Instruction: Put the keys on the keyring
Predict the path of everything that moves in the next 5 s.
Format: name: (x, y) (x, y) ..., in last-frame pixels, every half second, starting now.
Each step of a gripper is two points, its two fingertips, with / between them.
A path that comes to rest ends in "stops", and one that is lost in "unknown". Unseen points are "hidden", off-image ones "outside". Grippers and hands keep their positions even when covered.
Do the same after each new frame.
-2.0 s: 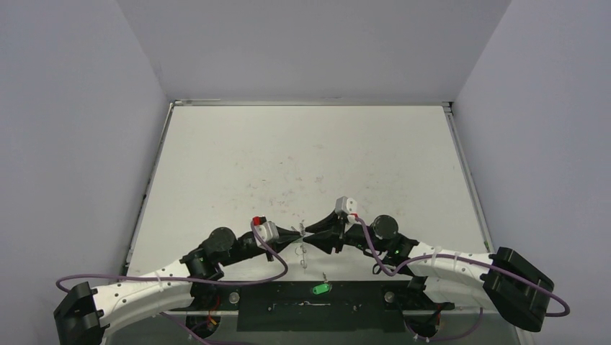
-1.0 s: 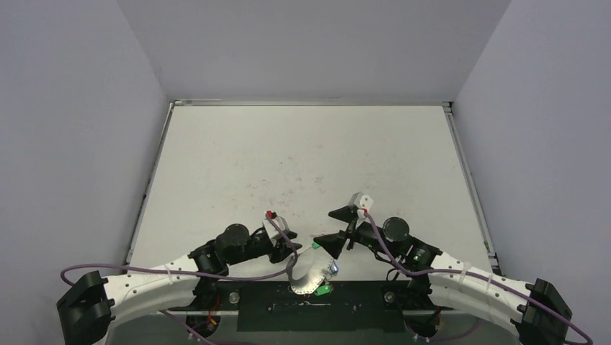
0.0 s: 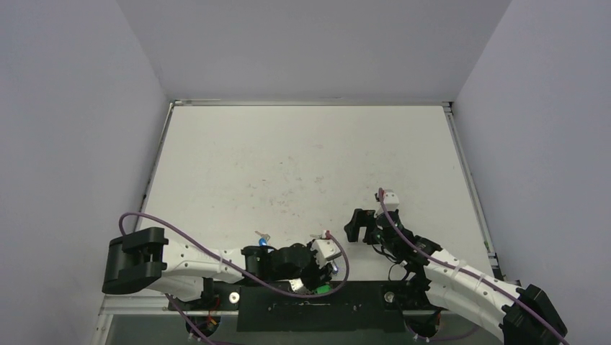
large metal keyring disc: (306, 274) (315, 269) (314, 264) (309, 257) (305, 242) (300, 246) (292, 240) stops
second key with green tag: (319, 240) (319, 241) (318, 240) (317, 238) hidden (273, 255) (274, 243) (276, 236) (277, 235) stops
key with blue tag: (334, 268) hidden hidden (331, 264) (321, 237) hidden (261, 248) stops
robot's left gripper: (325, 264)/(331, 276) (319, 273)/(323, 281) (319, 279)/(320, 281) (314, 271)/(316, 273) (309, 246)/(310, 248) (294, 233)/(295, 235) (281, 223)/(282, 225) (277, 213)/(279, 215) (284, 220)/(286, 222) stops
robot's right gripper: (345, 228)/(371, 226) (346, 228)/(371, 228) (346, 229)/(371, 228) (336, 230)/(359, 224) (328, 238)/(339, 220) (319, 249)/(327, 227) (321, 247)/(331, 227) (326, 242)/(345, 231) (342, 257)/(359, 256) (339, 277)/(351, 279) (329, 286)/(339, 287)

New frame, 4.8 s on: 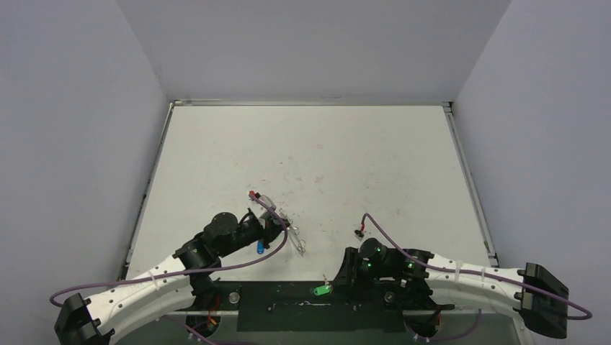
key with green tag: (324, 288) (323, 286) (323, 284) (323, 284) (322, 285) (322, 284) (323, 277) (332, 234) (325, 231) stops
robot's right gripper: (334, 285)/(343, 286) (329, 287)/(334, 287) (329, 280)/(330, 280) (329, 268)/(333, 268) (325, 285)/(335, 283) (323, 289)/(330, 288) (327, 281)/(329, 280) (334, 232)/(336, 232) (335, 224)/(346, 222) (328, 230)/(341, 227) (326, 231)/(338, 229)

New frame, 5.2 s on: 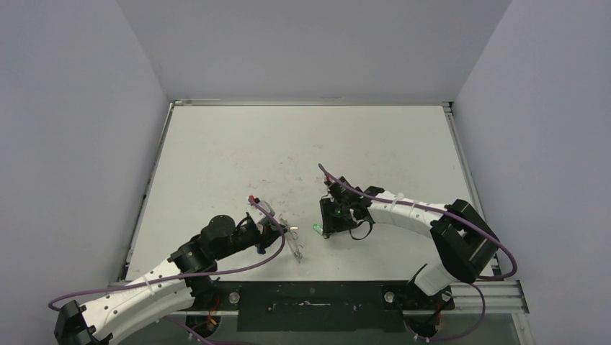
large metal keyring disc: (293, 242) (293, 242) (293, 241) (294, 241) (296, 241) (298, 241) (300, 239) (301, 243) (299, 245) (303, 249) (305, 253)
key with green tag: (322, 231) (322, 231) (322, 229) (322, 223) (319, 221) (316, 225) (314, 229) (310, 230) (308, 227) (314, 231) (317, 243)
second key with green tag: (284, 231) (284, 231) (284, 231) hidden hidden hidden hidden hidden hidden (297, 233) (299, 234)
robot's left gripper: (285, 227)/(287, 229) (285, 227)/(287, 229) (285, 227)/(287, 229) (288, 228)/(289, 229) (293, 228)/(295, 229) (294, 228)/(295, 230) (294, 225)/(295, 227) (295, 226)/(296, 229) (293, 233)/(294, 235) (304, 235)/(304, 238) (308, 245)/(309, 247)
robot's right gripper: (324, 233)/(336, 230) (320, 233)/(330, 231) (326, 230)/(328, 230) (323, 223)/(324, 222) (316, 220)/(317, 219) (314, 227)/(315, 225) (311, 233)/(311, 231) (309, 233)/(309, 231) (308, 228)/(309, 226) (314, 233)/(314, 231) (318, 247)/(319, 245)

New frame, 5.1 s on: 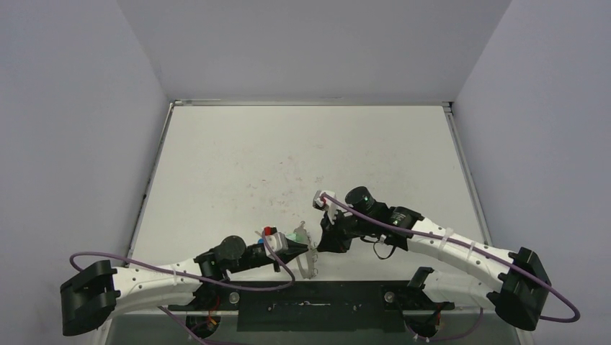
key with green tag: (318, 247) (316, 254) (315, 254) (313, 252) (313, 252) (316, 269) (318, 286) (318, 286) (317, 287) (319, 281) (323, 262)
robot's left gripper: (308, 245)/(308, 248) (306, 245)/(307, 247) (306, 246)/(307, 249) (306, 247)/(307, 249) (305, 246)/(305, 248) (305, 245)/(305, 248) (301, 244)/(302, 246) (295, 243)/(296, 245) stops
robot's right gripper: (318, 249)/(318, 248) (316, 258)/(317, 256) (313, 256)/(313, 254) (312, 252)/(312, 250) (313, 251)/(314, 249) (316, 250)/(316, 248) (320, 259)/(327, 247) (329, 277)/(339, 267) (322, 288)/(329, 278) (326, 282)/(327, 280) (327, 249)/(329, 248)

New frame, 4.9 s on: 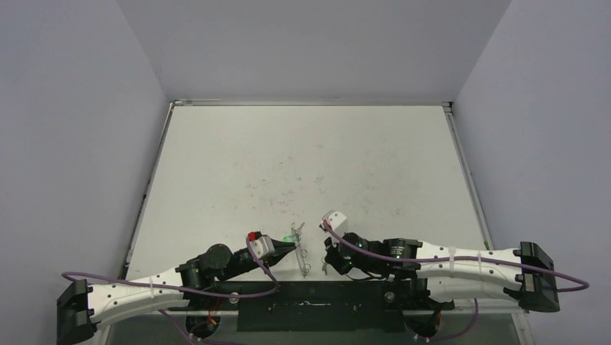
key with green tag: (326, 265) (311, 247) (307, 243) (304, 241) stops
robot's right gripper: (326, 259)/(328, 258) (314, 243)/(315, 242) (308, 244)/(309, 242) (304, 244)/(304, 241) stops

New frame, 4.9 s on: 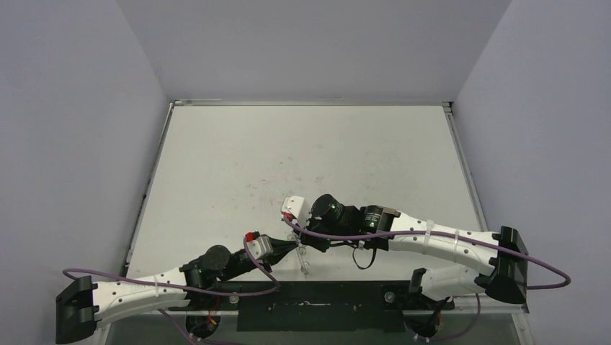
key with green tag: (301, 242) (301, 242) (301, 242) (300, 241) (301, 246) (300, 251) (301, 254) (301, 254) (301, 254) hidden hidden
robot's right gripper: (302, 242)/(302, 240) (300, 243)/(300, 240) (300, 240)/(301, 238) (301, 240)/(301, 237) (303, 246)/(312, 224) (309, 243)/(316, 218) (303, 242)/(303, 223) (302, 255)/(299, 242) (299, 250)/(298, 247) (299, 249)/(298, 247) (300, 254)/(300, 252)

